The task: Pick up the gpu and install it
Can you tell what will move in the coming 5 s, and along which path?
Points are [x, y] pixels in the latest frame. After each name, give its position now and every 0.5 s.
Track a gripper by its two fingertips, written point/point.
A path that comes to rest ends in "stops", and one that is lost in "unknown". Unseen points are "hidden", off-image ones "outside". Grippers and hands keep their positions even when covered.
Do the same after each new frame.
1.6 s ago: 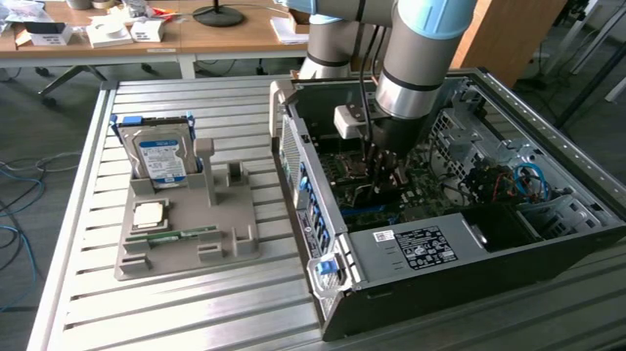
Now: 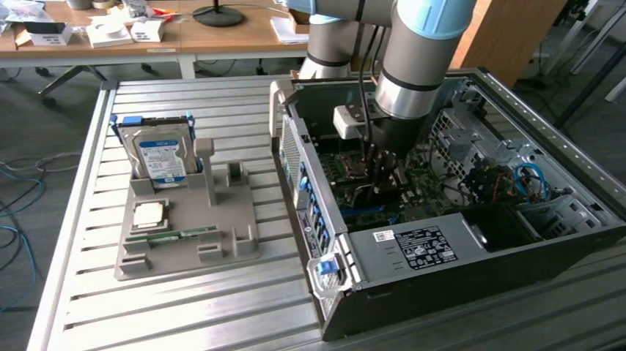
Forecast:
gripper: [370, 190]/[373, 198] [369, 190]/[373, 198] [369, 190]/[373, 198] [369, 189]/[374, 199] [370, 185]/[375, 196] [373, 176]/[379, 187] [376, 167]/[382, 178] [378, 159]/[385, 170] [380, 152]/[387, 163] [382, 145]/[389, 156] [384, 141]/[391, 152]

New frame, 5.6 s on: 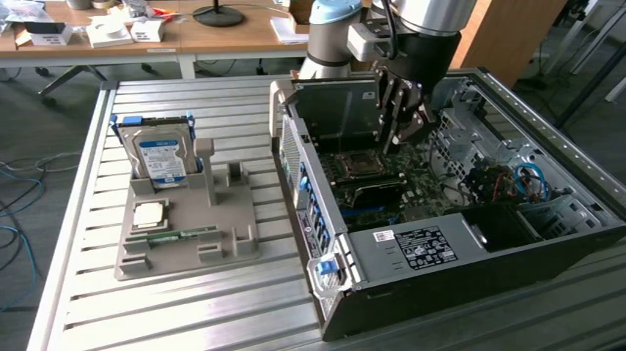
gripper: [384, 141]/[391, 152] [384, 141]/[391, 152] [384, 141]/[391, 152] [384, 141]/[391, 152] [386, 144]/[388, 149] [387, 146]/[387, 147] [387, 146]/[387, 146] [387, 146]/[387, 146] [387, 147]/[387, 147] [385, 151]/[385, 151] [384, 155]/[384, 155]

